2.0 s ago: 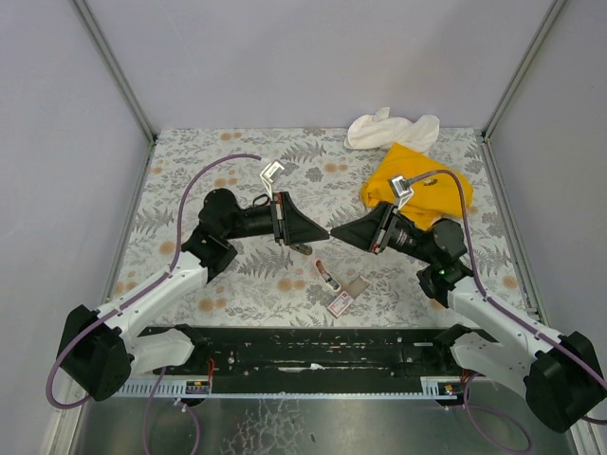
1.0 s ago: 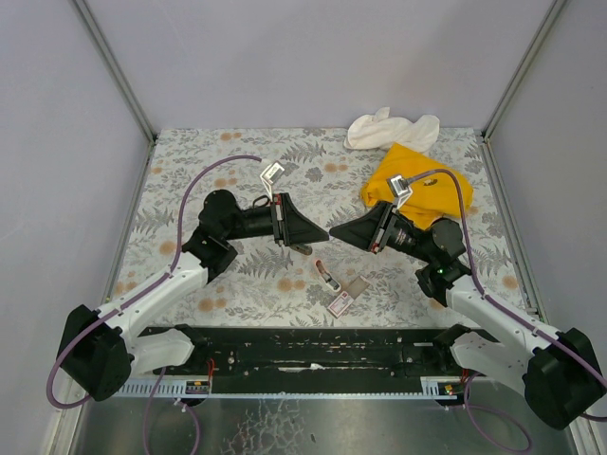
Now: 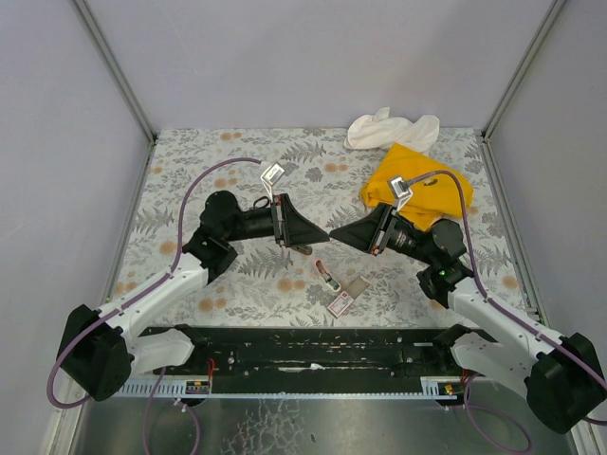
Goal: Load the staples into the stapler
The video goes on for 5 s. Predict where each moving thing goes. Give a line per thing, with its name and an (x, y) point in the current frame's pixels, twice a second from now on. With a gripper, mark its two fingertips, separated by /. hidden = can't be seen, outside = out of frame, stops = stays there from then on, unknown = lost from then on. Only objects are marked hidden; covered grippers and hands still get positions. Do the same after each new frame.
robot's left gripper: (329, 233)/(331, 234) (294, 214)/(306, 212) (263, 230)/(282, 224) (266, 231)/(283, 225) (267, 229)/(284, 223) (267, 231)/(283, 225) (267, 232)/(283, 226) (268, 231)/(283, 225) (269, 231)/(285, 225) (274, 228)/(289, 223) (284, 232)/(298, 228)
robot's right gripper: (331, 232)/(331, 231) (328, 230)/(330, 229) (318, 228)/(320, 226) (303, 231)/(305, 228) (300, 242)/(302, 239) (301, 242)/(303, 239) (301, 243)/(303, 241) (300, 245)/(302, 242) (298, 247)/(305, 237) (306, 238)/(316, 235) (306, 244)/(314, 243)

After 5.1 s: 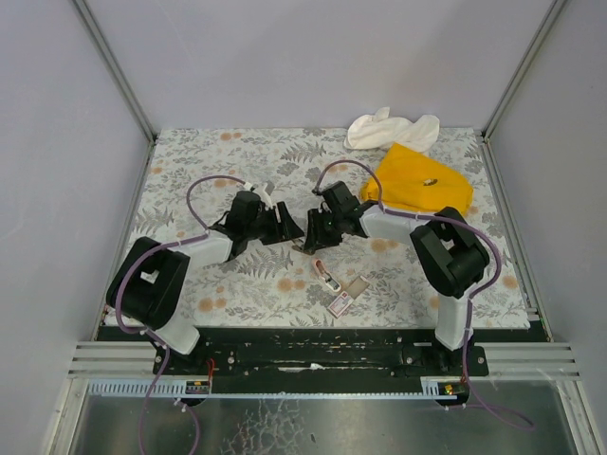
robot's left gripper: (290, 235)/(303, 232) (298, 237)/(312, 236) (289, 229)/(309, 231) (290, 235)/(311, 242) (292, 236)/(313, 245) (289, 234)/(311, 244) (291, 228)/(313, 238) (290, 240)/(310, 250) (295, 245)/(312, 256) (290, 244)/(308, 254) (294, 253)/(305, 260)
robot's right gripper: (306, 248)/(314, 247) (308, 249)/(315, 249) (326, 238)/(341, 236) (337, 246)/(354, 245) (337, 245)/(355, 243) (337, 243)/(355, 242) (337, 241)/(355, 240) (340, 244)/(359, 243) stops

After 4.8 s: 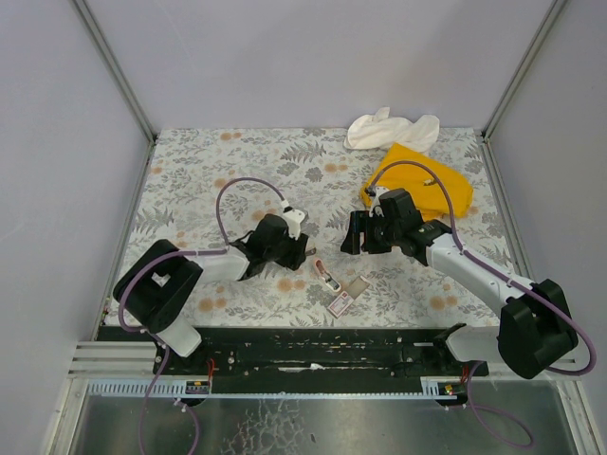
beige stapler: (304, 253) (304, 253) (304, 253) (306, 252) (308, 247) (314, 243) (320, 254) (317, 255) (303, 243) hidden (271, 247)
robot's left gripper: (293, 250)/(305, 257) (289, 250)/(303, 258) (294, 244)/(307, 252) (301, 250)/(308, 254) (299, 239)/(307, 243) (309, 244)/(316, 248) (316, 256)/(323, 261) (316, 257)/(322, 262) (288, 244)/(296, 245) (270, 255)/(278, 255) (266, 243)/(293, 244)
robot's right gripper: (342, 248)/(361, 246) (342, 248)/(361, 247) (342, 248)/(361, 247) (342, 248)/(361, 247) (334, 246)/(358, 249) (321, 233)/(339, 243) (311, 245)/(324, 253) (315, 248)/(320, 252) (326, 245)/(348, 252) (337, 253)/(361, 260) (342, 254)/(366, 260)

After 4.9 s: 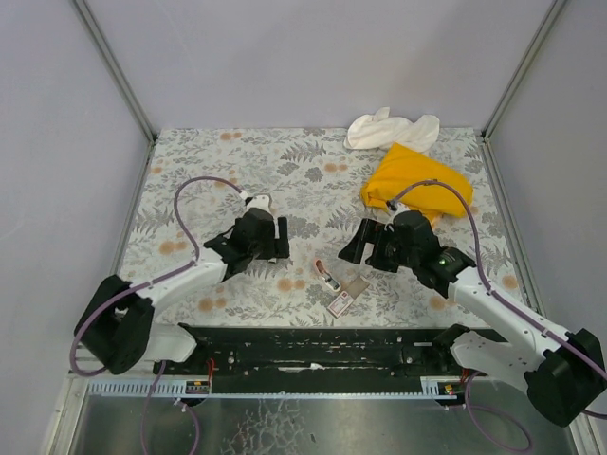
robot's left gripper: (262, 245)/(289, 246) (301, 254)/(322, 259) (312, 259)/(325, 263) (316, 262)/(326, 265) (319, 263)/(328, 266) (325, 271)/(333, 275) (326, 271)/(336, 276) (322, 259)/(338, 274) (320, 269)/(336, 287) (320, 267)/(335, 284) (330, 263)/(344, 280)
robot's right gripper: (341, 254)/(365, 260) (345, 264)/(366, 269) (338, 275)/(349, 278) (333, 281)/(341, 283) (332, 281)/(338, 282) (333, 282)/(338, 284) (338, 280)/(346, 282) (352, 273)/(374, 276) (358, 278)/(383, 282) stops

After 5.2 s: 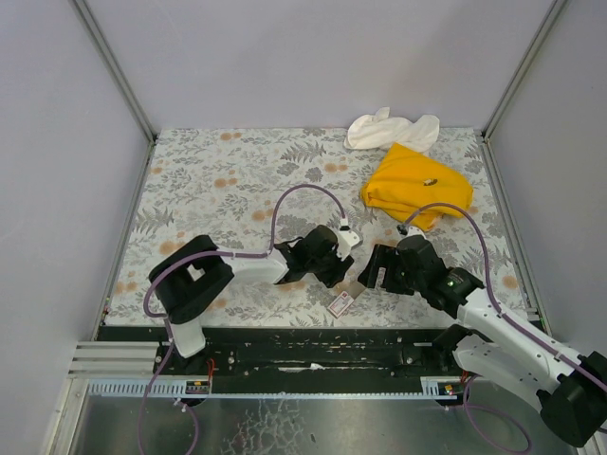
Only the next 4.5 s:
pink stapler: hidden hidden hidden (332, 275) (335, 282) (328, 274) hidden hidden hidden (291, 255)
robot's left gripper: (333, 266)/(342, 276) (326, 271)/(336, 282) (321, 284)/(326, 289) (332, 283)/(336, 287) (333, 287)/(338, 291) (327, 283)/(332, 286) (288, 259)/(294, 259) (280, 258)/(306, 263) (234, 212)/(259, 202) (181, 229)/(207, 213)
robot's right gripper: (360, 278)/(385, 282) (360, 279)/(385, 283) (348, 277)/(371, 287) (331, 266)/(347, 279) (334, 276)/(338, 280) (333, 267)/(353, 278) (356, 265)/(384, 272) (356, 269)/(385, 272) (398, 220)/(425, 230) (427, 240)/(457, 250)

